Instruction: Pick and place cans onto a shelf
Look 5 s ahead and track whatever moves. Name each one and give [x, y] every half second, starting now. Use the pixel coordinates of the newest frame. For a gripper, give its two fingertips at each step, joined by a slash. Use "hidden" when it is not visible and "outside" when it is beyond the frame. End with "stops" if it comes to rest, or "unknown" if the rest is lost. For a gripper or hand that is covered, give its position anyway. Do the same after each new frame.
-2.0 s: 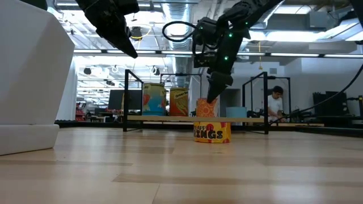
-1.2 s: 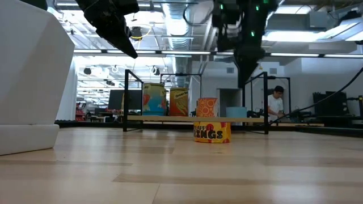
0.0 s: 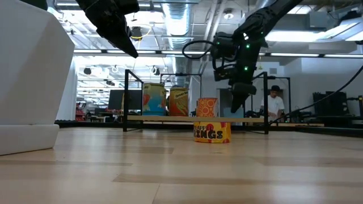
yellow pineapple rings can: [212, 132] [212, 132] [212, 132] [213, 132] [214, 132] [216, 132] [223, 108] [231, 84] [236, 95] [239, 109] [239, 112]
robot's right gripper: [232, 113]/[232, 113] [229, 111]/[229, 110] [232, 92]/[232, 92] [218, 81]/[217, 82] [215, 109]/[208, 109] [228, 140]/[219, 137] [244, 109]/[244, 109] [233, 69]/[233, 69] [234, 103]/[234, 103] [236, 107]/[236, 107] [233, 107]/[233, 106]

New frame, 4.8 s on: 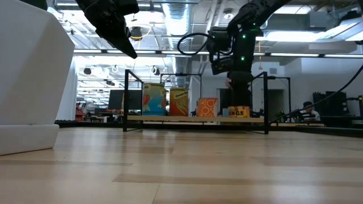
robot's left gripper: [136, 57]/[136, 57] [136, 57]/[136, 57] [136, 57]/[136, 57] [145, 42]/[145, 41] outside outside outside [94, 7]/[93, 6] [84, 21]/[83, 20] [75, 23]/[73, 22] [74, 24]/[73, 22]
robot's right gripper: [234, 107]/[234, 106] [233, 87]/[233, 86] [252, 33]/[251, 34] outside outside outside outside outside [328, 10]/[319, 16] [305, 30]/[298, 34] [284, 63]/[280, 66]

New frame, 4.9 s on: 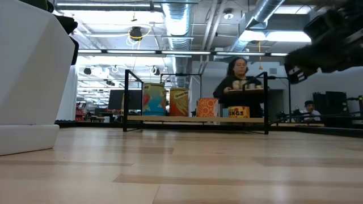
robot's left gripper: [74, 21]/[73, 20] [74, 28]/[72, 27] [74, 31]/[72, 29] [74, 31]/[72, 29] [74, 31]/[72, 29] [74, 31]/[72, 29] [74, 24]/[72, 22] [71, 29]/[70, 27] [75, 32]/[73, 31] stops
robot's right gripper: [289, 54]/[284, 57] [287, 89]/[284, 91] [299, 112]/[296, 114] [299, 111]/[296, 112] [294, 84]/[291, 86] [295, 46]/[292, 49] stops

